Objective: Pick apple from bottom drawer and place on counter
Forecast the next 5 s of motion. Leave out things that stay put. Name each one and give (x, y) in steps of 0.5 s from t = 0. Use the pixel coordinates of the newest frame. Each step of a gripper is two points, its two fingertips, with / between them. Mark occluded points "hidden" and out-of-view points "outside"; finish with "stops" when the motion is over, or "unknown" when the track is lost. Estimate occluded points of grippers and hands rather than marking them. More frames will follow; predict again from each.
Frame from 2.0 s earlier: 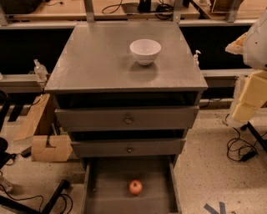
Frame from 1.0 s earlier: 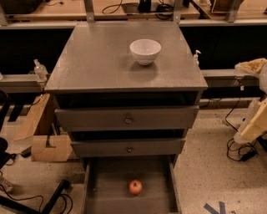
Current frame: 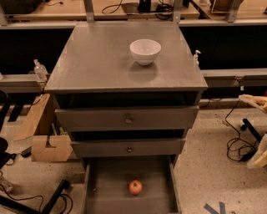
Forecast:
robot gripper with yellow fingers: (239, 97)/(248, 166) (234, 100)/(241, 167) (217, 113)/(223, 174) (199, 129)/(200, 182) (181, 142)/(182, 189) (176, 144)/(175, 189) (166, 146)/(164, 189) (159, 153)/(157, 194) (152, 160)/(151, 199) (149, 161)/(148, 200) (142, 165)/(142, 202)

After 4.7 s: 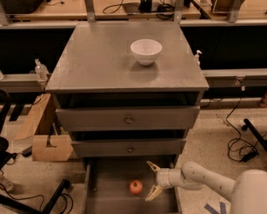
red apple: (135, 187) (135, 187) (134, 188) (133, 189) (133, 189) (133, 189) (133, 191) (132, 192) (130, 193) (128, 191) (128, 187)
robot gripper with yellow fingers: (147, 162)/(146, 200) (140, 166)/(139, 202) (133, 174)/(133, 200) (129, 180)/(129, 197) (129, 181)/(129, 198) (129, 181)/(129, 198) (128, 182)/(129, 200) (126, 183)/(128, 203) (123, 184)/(127, 205) (121, 181)/(125, 204) (120, 177)/(124, 200)

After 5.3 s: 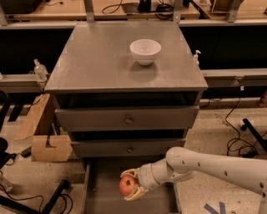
red apple: (129, 185) (130, 175) (129, 160) (127, 150) (125, 145) (121, 131) (116, 104) (105, 79) (92, 61) (90, 60) (88, 59)
robot gripper with yellow fingers: (121, 176)/(125, 199) (122, 164)/(125, 188) (121, 150)/(125, 175) (118, 140)/(122, 165) (116, 134)/(119, 161) (112, 120)/(115, 145) (108, 93)/(110, 118) (98, 69)/(99, 92) (88, 51)/(87, 72) (86, 52)/(84, 70) (85, 52)/(82, 69)

